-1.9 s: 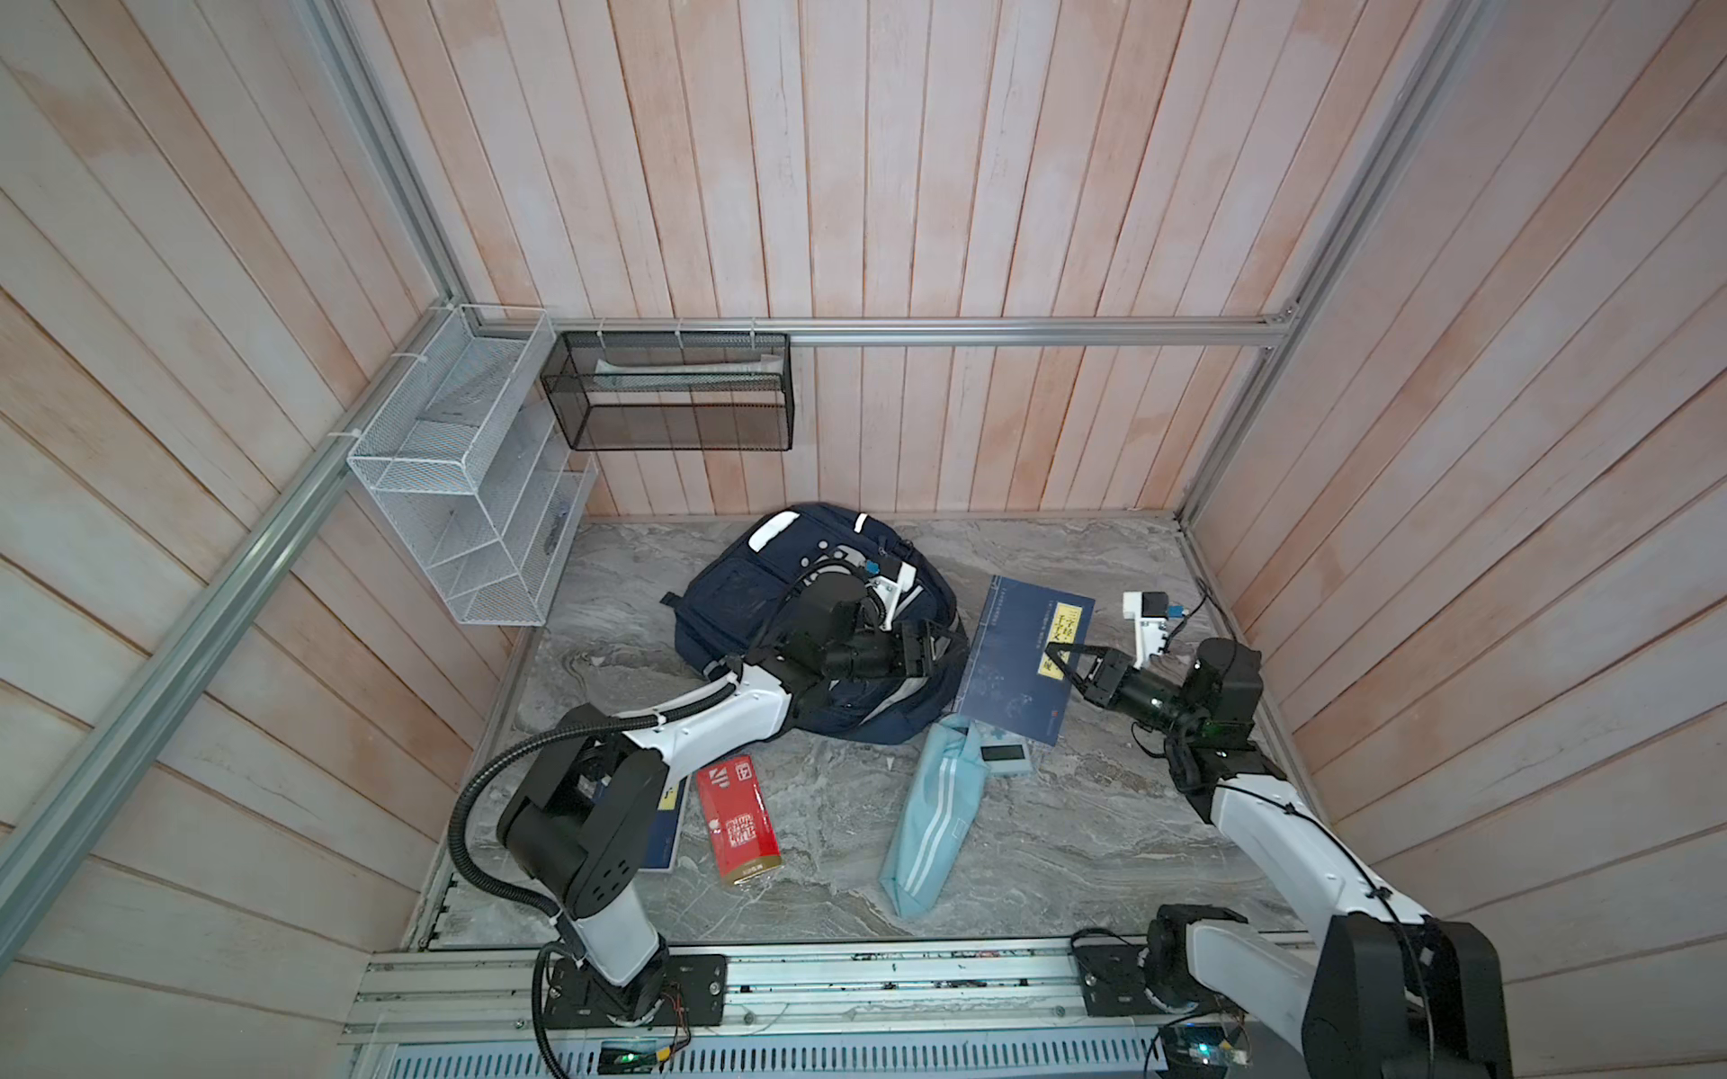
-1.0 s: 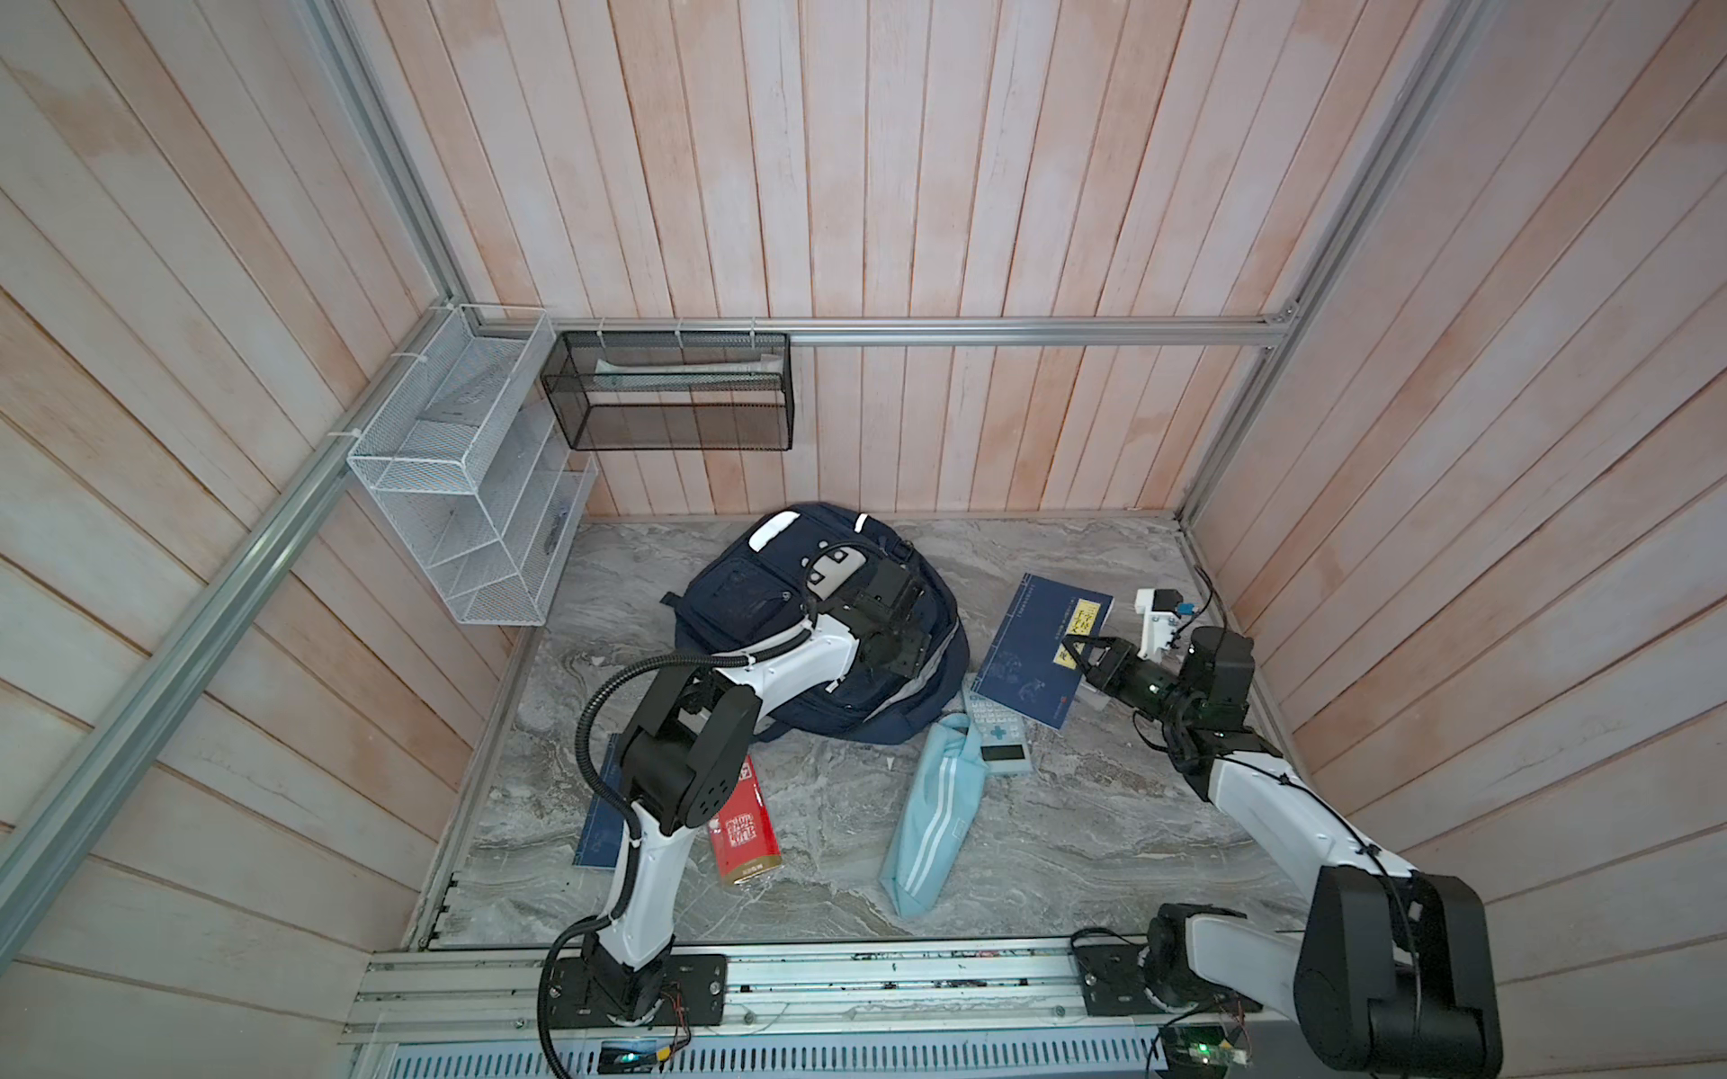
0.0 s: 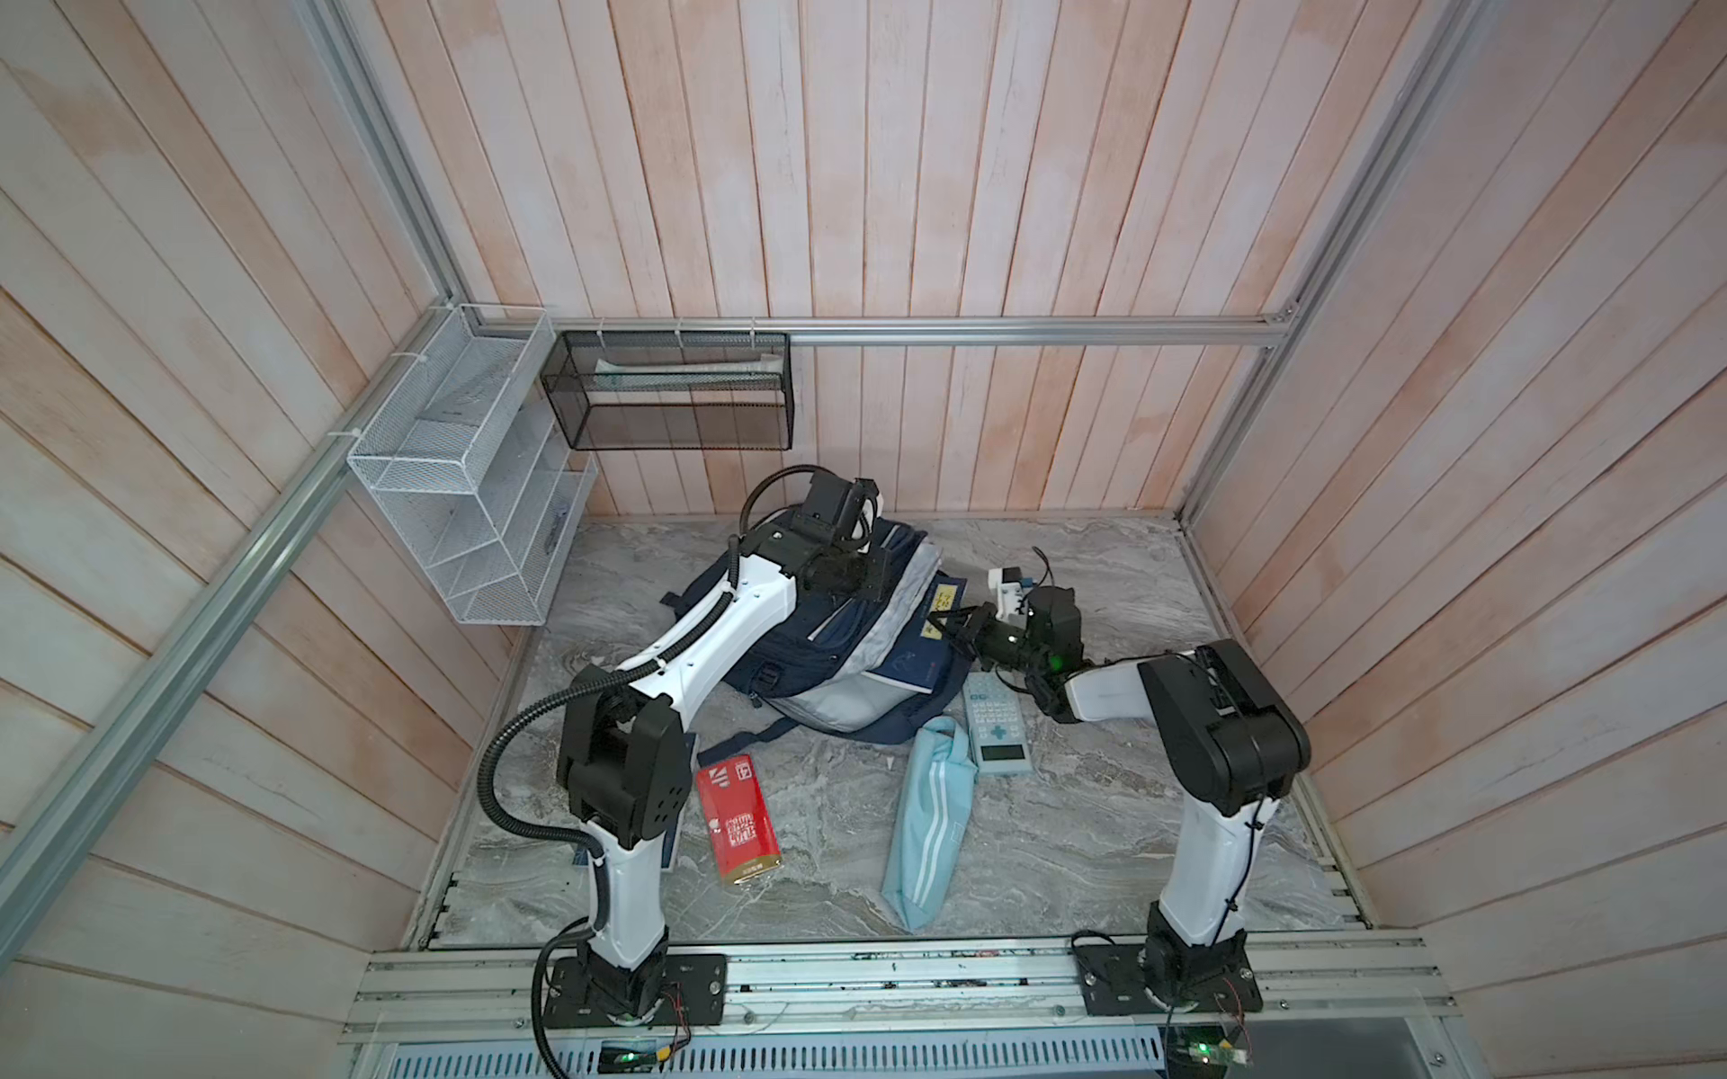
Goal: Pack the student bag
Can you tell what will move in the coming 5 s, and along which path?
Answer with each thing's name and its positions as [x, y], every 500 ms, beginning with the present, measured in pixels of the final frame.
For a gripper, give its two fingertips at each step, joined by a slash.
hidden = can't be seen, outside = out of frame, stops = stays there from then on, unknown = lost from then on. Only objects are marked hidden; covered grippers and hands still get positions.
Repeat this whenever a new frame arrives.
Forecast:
robot's left gripper: [880, 576]/[881, 576] [875, 562]/[875, 563] [875, 566]/[875, 566] [875, 567]/[876, 567] [844, 552]/[885, 549] [679, 661]/[721, 631] [604, 749]/[644, 713] [600, 772]/[631, 741] [611, 755]/[640, 726] [618, 751]/[647, 722] [623, 748]/[651, 719]
robot's right gripper: [929, 618]/[930, 620] [835, 580]/[841, 592] [913, 567]/[923, 581] [852, 596]/[858, 603] [937, 599]/[953, 615] [872, 631]/[904, 637] [722, 694]/[751, 693] [681, 737]/[705, 736] [660, 746]/[689, 746] [692, 740]/[725, 740] [688, 746]/[692, 747]

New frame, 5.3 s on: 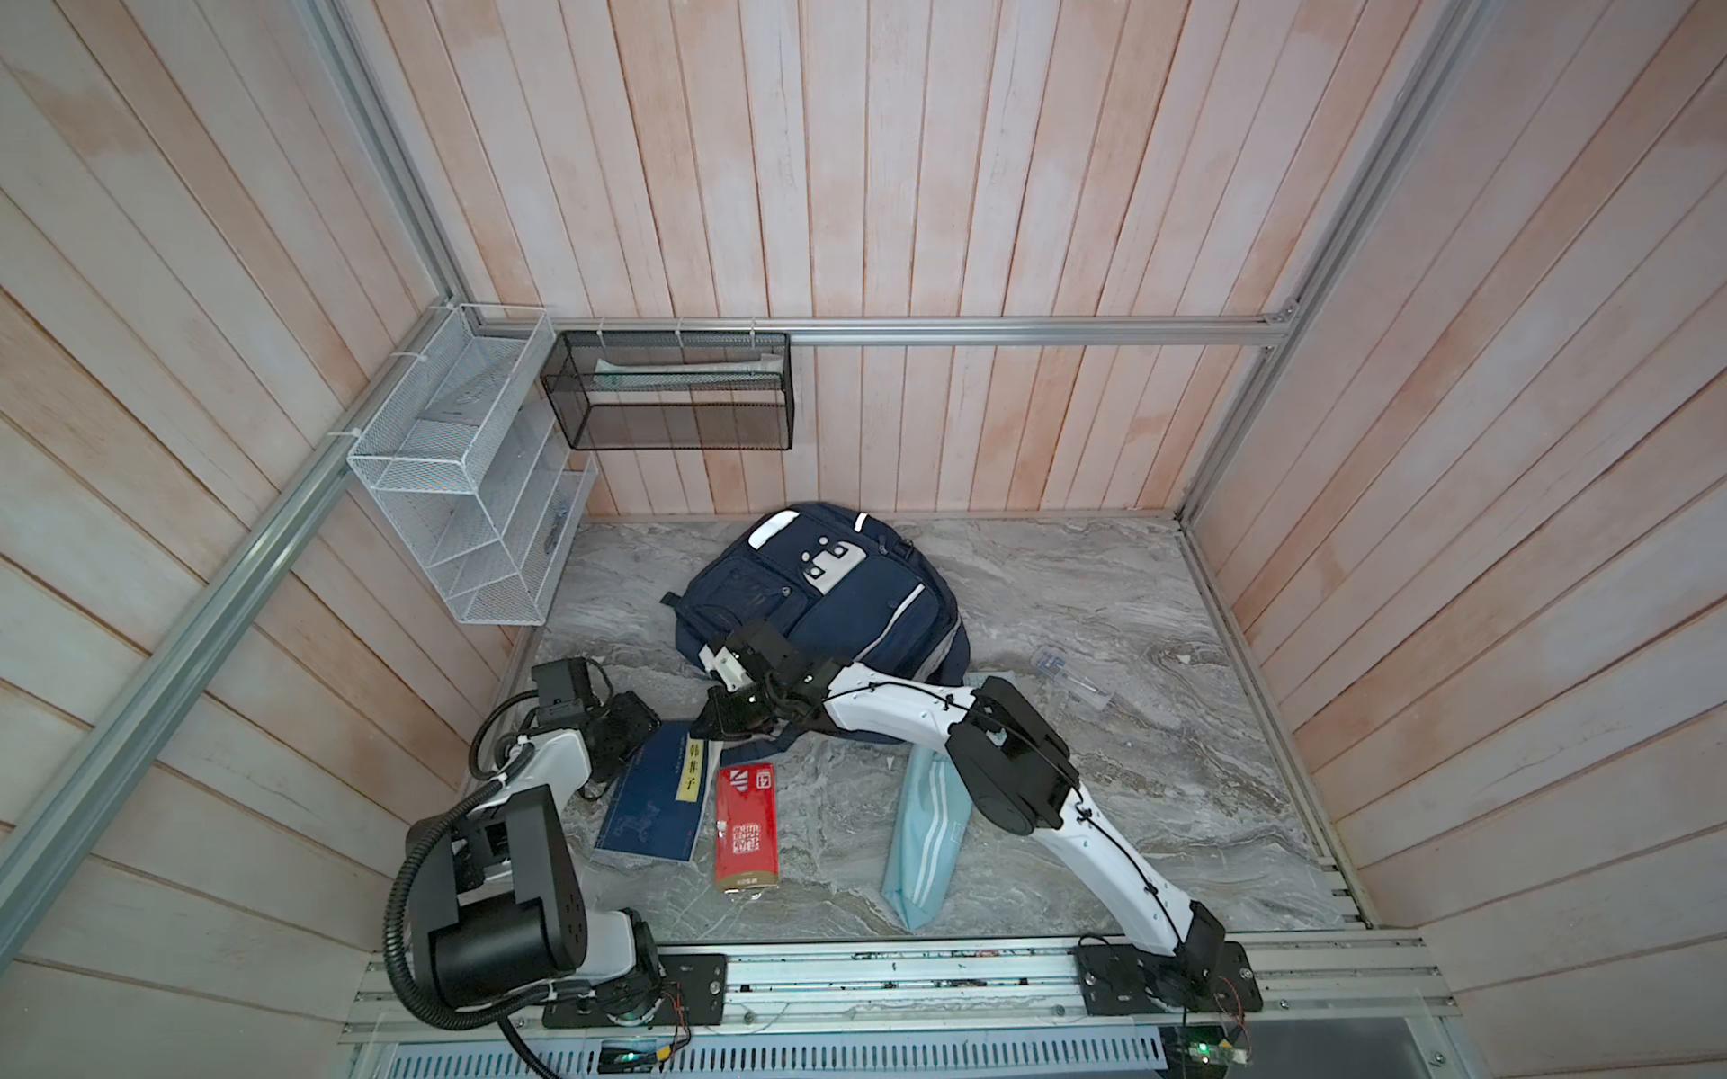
blue book with yellow label: [658, 790] [734, 625] [811, 645] [871, 652] [905, 633] [954, 627] [1051, 626] [1059, 640] [1032, 663] [961, 666] hidden
robot's left gripper: [628, 746]/[656, 716] [660, 634]/[692, 611] [791, 609]/[810, 610] [846, 619]/[847, 619] [881, 601]/[882, 601] [876, 605]/[891, 605] [874, 629]/[905, 636] [887, 649]/[914, 660] [907, 646]/[907, 646] [874, 570]/[874, 570] [874, 557]/[874, 557]
robot's right gripper: [689, 734]/[691, 733] [748, 569]/[749, 569] [851, 592]/[852, 592] [906, 616]/[922, 615] [917, 642]/[926, 636] [951, 642]/[951, 642] [1073, 632]/[1075, 633] [1069, 654]/[1070, 655] [1047, 672]/[1049, 673] [970, 669]/[972, 670] [866, 602]/[867, 604]

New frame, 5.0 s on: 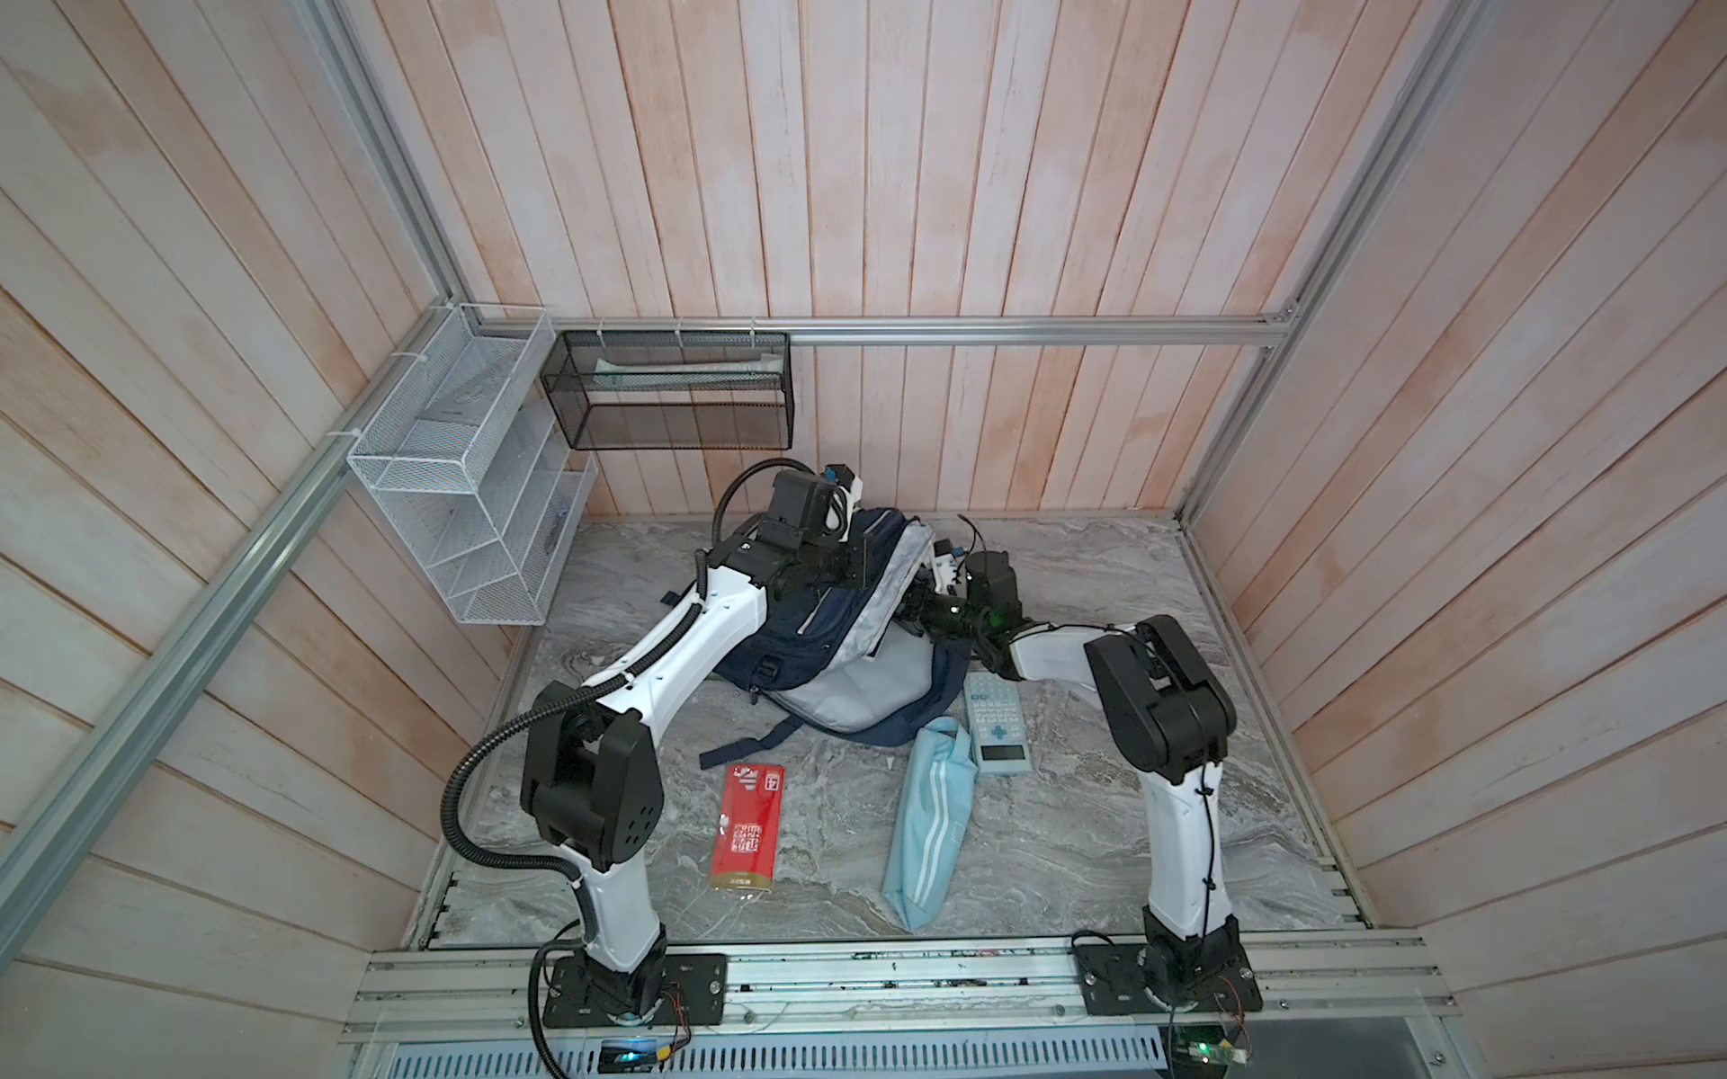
robot's left gripper: [874, 558]/[874, 558] [874, 577]/[875, 577] [849, 593]/[887, 587] [723, 673]/[754, 644] [732, 672]/[738, 666] [745, 664]/[745, 664] [747, 663]/[747, 663] [756, 670]/[756, 670] [754, 673]/[754, 673] [759, 671]/[759, 671] [733, 671]/[761, 644]
robot's right gripper: [871, 602]/[873, 604] [890, 614]/[900, 628] [921, 640]/[954, 644] [838, 708]/[888, 693] [760, 730]/[787, 716] [753, 713]/[782, 698] [769, 688]/[772, 687] [790, 694]/[792, 693] [852, 702]/[854, 701] [922, 683]/[923, 682] [847, 691]/[848, 689]

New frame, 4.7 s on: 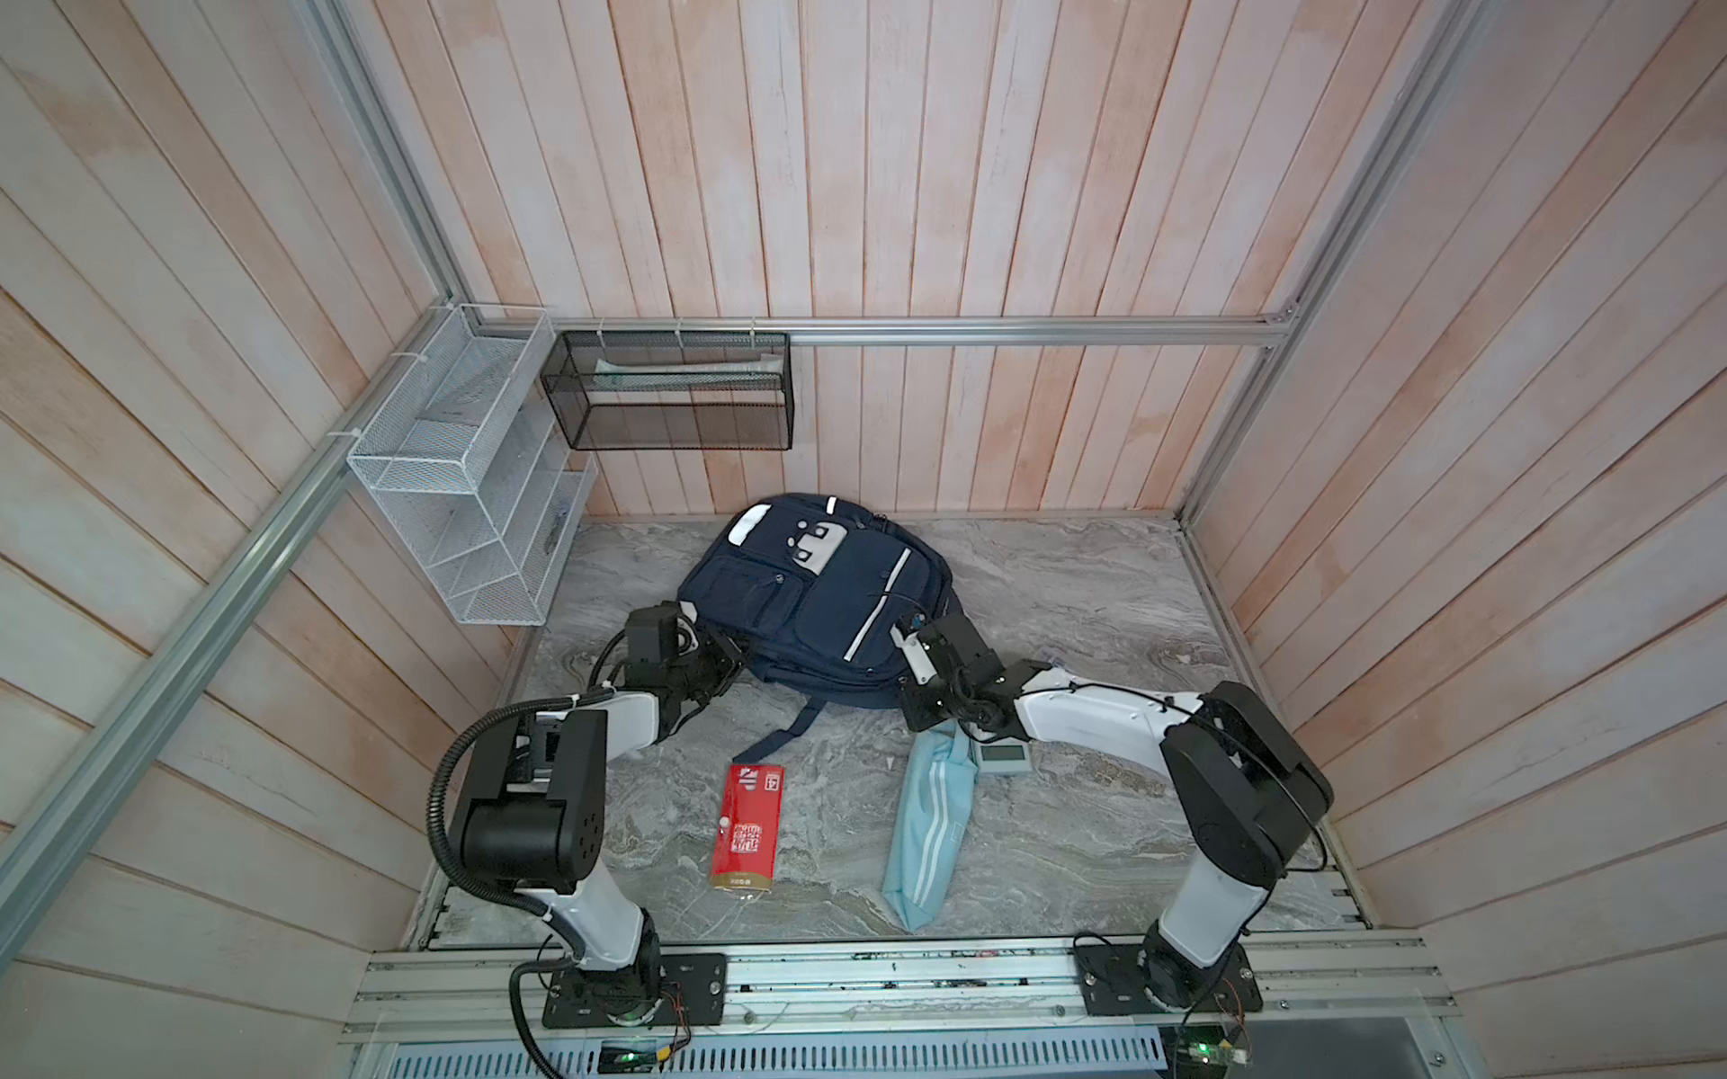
robot's left gripper: [748, 656]/[758, 642] [791, 720]/[817, 693] [822, 689]/[823, 688] [822, 686]/[822, 686] [791, 685]/[791, 685] [741, 680]/[761, 658] [799, 700]/[824, 678] [812, 692]/[812, 692] [793, 691]/[793, 691] [762, 676]/[764, 674] [716, 643]/[749, 616]
robot's right gripper: [901, 696]/[903, 695] [832, 700]/[834, 699] [839, 712]/[841, 711] [921, 666]/[923, 665] [946, 652]/[948, 652] [855, 693]/[856, 692] [833, 715]/[835, 714] [870, 689]/[871, 688] [930, 646]/[932, 646] [925, 682]/[927, 682] [932, 667]/[969, 656]

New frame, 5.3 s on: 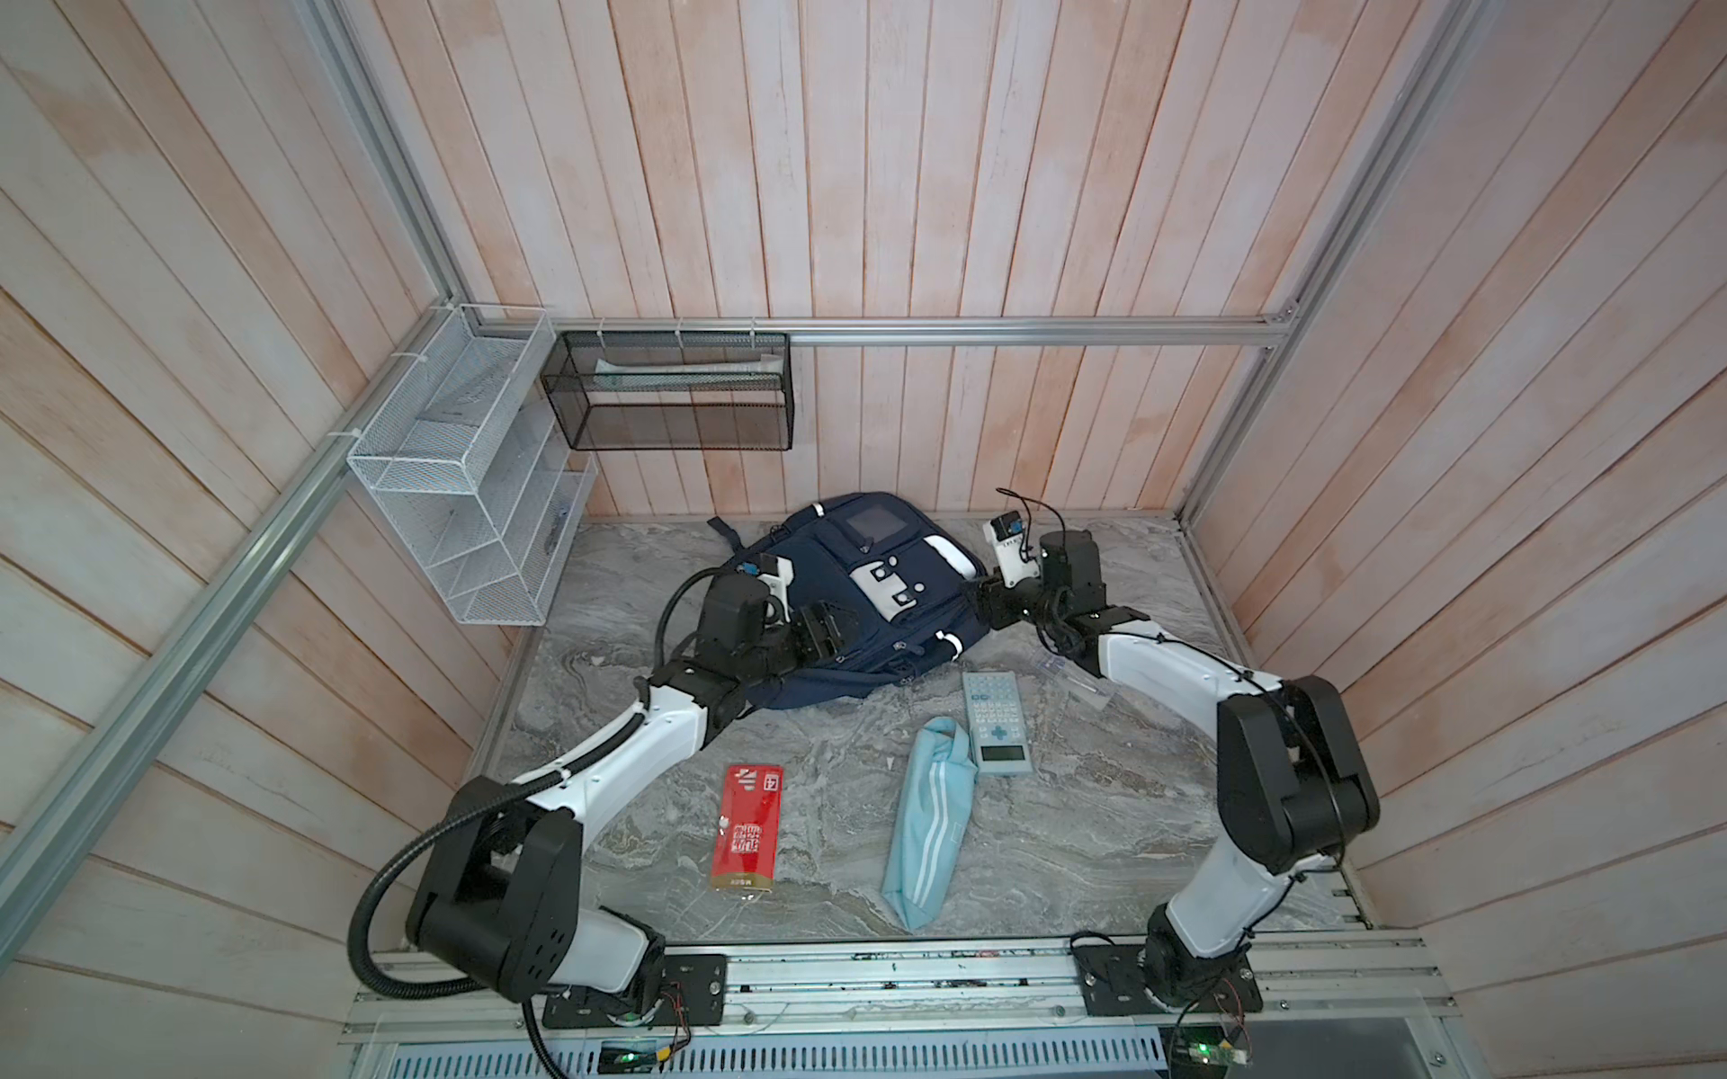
robot's left gripper: [825, 633]/[856, 618] [837, 682]/[864, 668] [805, 664]/[828, 650] [812, 645]/[836, 635] [853, 638]/[871, 632] [857, 645]/[883, 643] [844, 650]/[861, 650] [869, 654]/[869, 654] [839, 643]/[854, 643] [866, 647]/[884, 651] [871, 655]/[871, 655]
robot's right gripper: [958, 586]/[990, 573] [923, 653]/[934, 613] [913, 640]/[913, 638] [907, 659]/[913, 631] [903, 629]/[910, 600] [902, 617]/[902, 613] [900, 631]/[901, 626] stops

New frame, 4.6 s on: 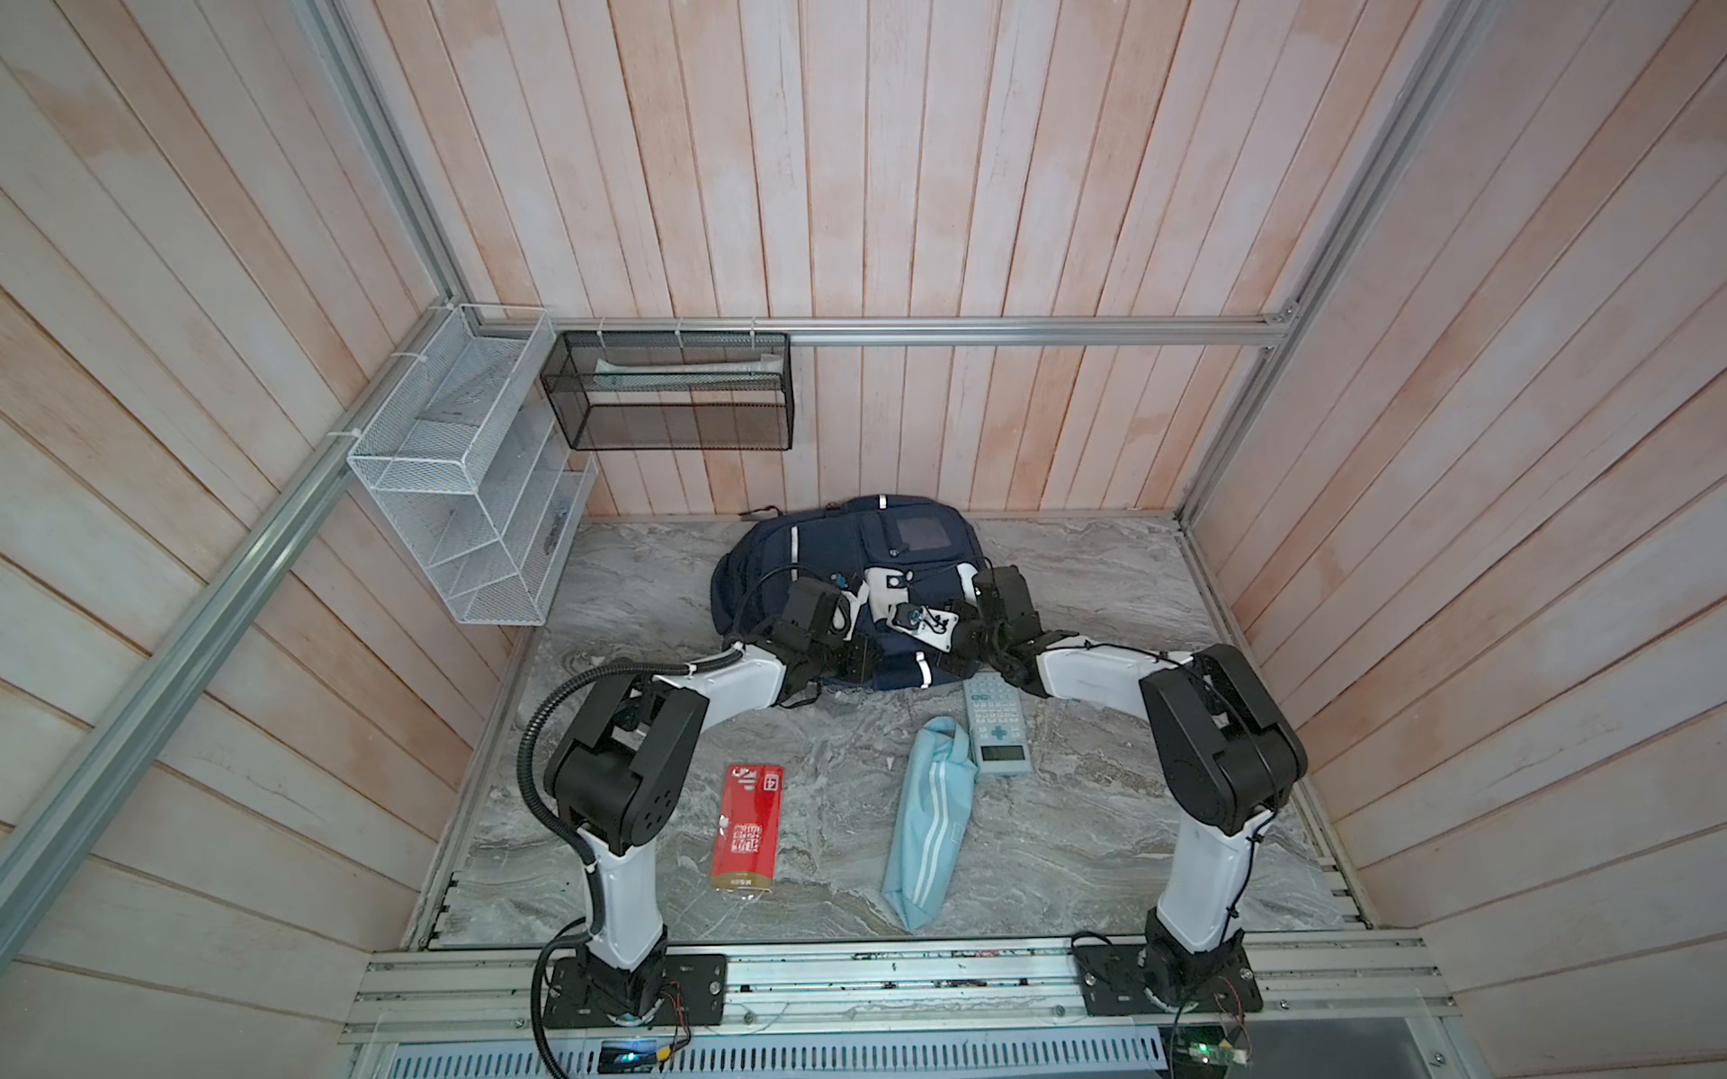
navy backpack: [847, 591] [847, 591] [854, 593] [860, 599] [867, 607] [867, 614] [846, 622] [844, 629] [840, 622] [815, 614] [796, 618]
robot's left gripper: [866, 651]/[882, 654] [871, 653]/[871, 653] [813, 653]/[814, 653] [824, 642]/[824, 642] [835, 662]/[836, 662] [762, 650]/[763, 650] [816, 671]/[817, 671] [832, 679]/[832, 679] [767, 658]/[768, 657] [809, 675]/[810, 675] [834, 682]/[835, 682]
robot's right gripper: [908, 634]/[910, 630] [909, 634]/[910, 630] [914, 630]/[915, 626] [925, 633]/[938, 602] [849, 651]/[850, 646] [878, 656]/[879, 654] [883, 666]/[898, 634] [841, 667]/[844, 661] [882, 660]/[883, 657] [907, 647]/[935, 603] [838, 681]/[853, 642]

